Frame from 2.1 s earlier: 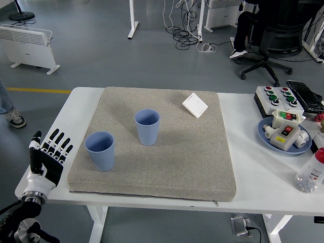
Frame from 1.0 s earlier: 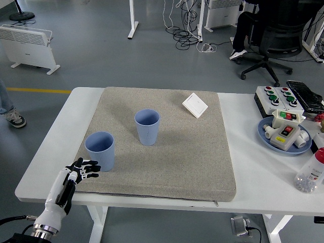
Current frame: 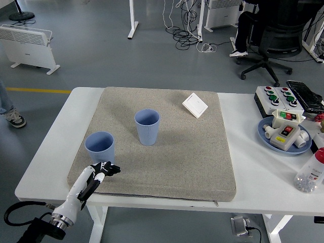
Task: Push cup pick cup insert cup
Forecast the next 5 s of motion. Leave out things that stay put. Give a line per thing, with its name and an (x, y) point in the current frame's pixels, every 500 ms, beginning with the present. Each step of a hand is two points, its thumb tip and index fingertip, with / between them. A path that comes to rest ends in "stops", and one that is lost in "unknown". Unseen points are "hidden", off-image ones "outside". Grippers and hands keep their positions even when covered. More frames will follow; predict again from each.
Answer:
blue ribbed cup: (100, 151) (100, 151) (100, 150) (100, 148) (100, 144) (101, 139) (102, 135) (102, 132) (103, 129) (104, 127) (106, 125)
black and white robot hand: (109, 162)/(119, 168) (111, 161)/(120, 167) (110, 158)/(118, 164) (108, 158)/(116, 163) (108, 154)/(115, 159) (110, 148)/(116, 153) (112, 144)/(115, 149) (113, 140)/(116, 145) (113, 137)/(117, 142) (116, 135)/(119, 140) (119, 133)/(122, 138)

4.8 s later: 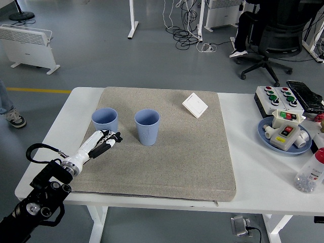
blue ribbed cup: (105, 126) (106, 124) (106, 122) (106, 120) stops
black and white robot hand: (119, 134)/(122, 139) (120, 131)/(123, 136) (125, 129)/(127, 134) (127, 126)/(129, 131) (126, 127)/(129, 133) (114, 129)/(117, 135) (107, 119)/(110, 123) (135, 115)/(131, 95) (153, 129)/(150, 98) (160, 131)/(157, 100) (155, 128)/(152, 99)

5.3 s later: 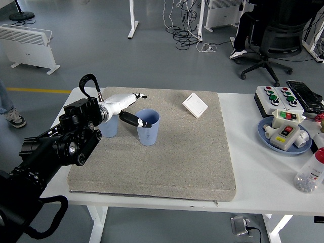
black and white robot hand: (151, 126)/(147, 97) (152, 131)/(150, 104) (147, 130)/(149, 107) (149, 132)/(153, 110) (150, 132)/(154, 111) (153, 132)/(158, 111) (152, 131)/(156, 110) (152, 133)/(156, 112) (156, 134)/(161, 111) stops
human hand on the left: outside outside outside outside outside (63, 76)/(61, 80) (76, 75)/(73, 77) (91, 79)/(89, 82) (110, 71)/(107, 74) stops
human hand on the right: outside outside outside (53, 27)/(54, 30) (96, 32)/(97, 37) (140, 45)/(139, 51) (165, 61)/(165, 70) (172, 83)/(176, 89) (156, 80)/(161, 90) (152, 92)/(162, 106) (157, 86)/(161, 98)

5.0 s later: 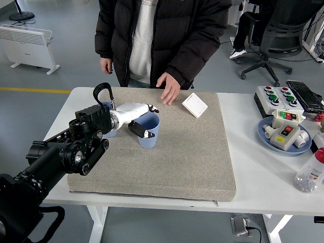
blue ribbed cup: (147, 130) (147, 130) (150, 129) (161, 116) (128, 94) (106, 87) (102, 92) (103, 96) (104, 104) (105, 114) (105, 114)
black and white robot hand: (154, 135)/(158, 112) (153, 136)/(157, 114) (156, 136)/(160, 114) (167, 123)/(172, 100) (136, 100)/(138, 75) (115, 90)/(114, 67) (111, 94)/(110, 73) (111, 99)/(110, 78) (112, 101)/(108, 76) (112, 102)/(105, 70) (96, 72)/(90, 59)
human hand on the left: (110, 71)/(107, 73) (113, 75)/(110, 78) (115, 75)/(112, 78) (115, 75)/(112, 78) outside (115, 74)/(112, 76) (115, 74)/(112, 76) (115, 74)/(112, 76) (115, 74)/(112, 76) (115, 74)/(112, 76) outside
human hand on the right: (157, 86)/(161, 98) (174, 85)/(179, 94) (174, 88)/(178, 95) (174, 88)/(178, 94) (174, 88)/(178, 94) (174, 88)/(178, 94) (174, 88)/(178, 94) (173, 88)/(178, 94) (173, 88)/(178, 94) (173, 88)/(178, 94) (131, 67)/(135, 77)

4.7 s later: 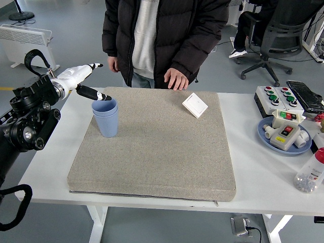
black and white robot hand: (111, 98)/(103, 65) (86, 55)/(81, 54) outside outside (2, 117)/(18, 106) (10, 126)/(27, 120) (17, 126)/(34, 121) (19, 123)/(35, 118) (21, 123)/(37, 118) (23, 124)/(38, 119) (23, 125)/(39, 120)
human hand on the right: (166, 81)/(169, 88) (108, 58)/(112, 69) (35, 62)/(37, 69) outside outside outside outside outside outside outside outside

